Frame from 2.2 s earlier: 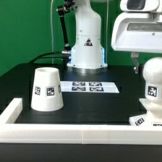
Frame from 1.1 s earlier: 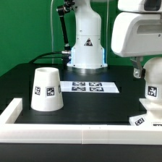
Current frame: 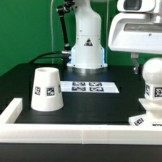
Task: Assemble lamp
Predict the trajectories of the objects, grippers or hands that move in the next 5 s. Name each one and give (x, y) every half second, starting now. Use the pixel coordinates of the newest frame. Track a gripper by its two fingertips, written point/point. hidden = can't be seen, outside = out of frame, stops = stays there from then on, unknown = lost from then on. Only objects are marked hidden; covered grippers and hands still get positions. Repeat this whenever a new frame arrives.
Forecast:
gripper: (142, 73)/outside (144, 72)/outside (147, 71)/outside (150, 71)/outside (147, 72)/outside (143, 74)/outside (145, 77)/outside (144, 77)/outside (145, 80)/outside (143, 79)/outside (142, 78)/outside

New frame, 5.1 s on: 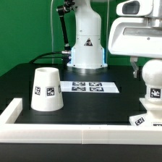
gripper: (142, 77)/outside (143, 76)/outside (150, 76)/outside (149, 75)/outside (148, 77)/outside (145, 80)/outside (146, 81)/outside (147, 81)/outside (145, 81)/outside (144, 80)/outside (142, 79)/outside

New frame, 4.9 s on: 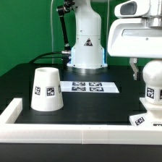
white lamp bulb: (156, 82) (156, 82) (157, 82) (157, 83) (157, 83) (157, 83) (157, 83) (156, 82) (153, 82) (152, 82) (149, 82)
white lamp base: (154, 116) (154, 117) (154, 117) (154, 117) (154, 117) (154, 117) (154, 117) (153, 117) (151, 117) (149, 117) (146, 117)
gripper: (142, 80)/outside (142, 79)/outside (147, 79)/outside (154, 79)/(158, 86) (157, 78)/(158, 87) (154, 79)/outside (148, 81)/outside (141, 78)/outside (136, 80)/outside (141, 82)/outside (141, 81)/(161, 76)

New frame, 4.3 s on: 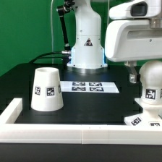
white lamp bulb: (153, 82) (150, 82) (148, 82) (144, 82) (144, 82) (145, 82) (150, 82) (155, 82) (156, 82) stops
white lamp base: (150, 117) (147, 117) (145, 117) (138, 116) (138, 116) (140, 116) (145, 116) (150, 117) (152, 117) (153, 117) (154, 117)
gripper: (138, 81)/outside (142, 81)/outside (142, 80)/(159, 77) (138, 81)/(159, 79) (138, 81)/(159, 79) (138, 81)/(159, 79) (137, 78)/outside (140, 79)/outside (146, 78)/outside (140, 78)/outside (138, 78)/outside

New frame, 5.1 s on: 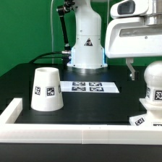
white lamp bulb: (157, 83) (157, 82) (157, 82) (155, 82) (153, 82) (152, 82) (153, 82) (153, 82) stops
white lamp base: (154, 117) (153, 117) (152, 117) (151, 117) (149, 116) (149, 116) (151, 116) (153, 116) stops
gripper: (139, 79)/outside (138, 79)/outside (153, 81)/outside (150, 82)/outside (148, 84)/(158, 80) (148, 85)/(157, 81) (143, 84)/outside (141, 82)/outside (138, 81)/outside (140, 81)/outside (145, 80)/outside

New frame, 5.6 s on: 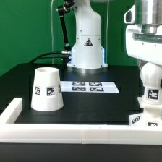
gripper: (148, 80)/outside (145, 77)/outside (147, 67)/outside (144, 69)/outside (137, 69)/outside (116, 72)/(147, 74) (85, 68)/(114, 70) (65, 65)/(93, 68) (47, 64)/(74, 66) (47, 69)/(73, 71) (46, 75)/(72, 77)

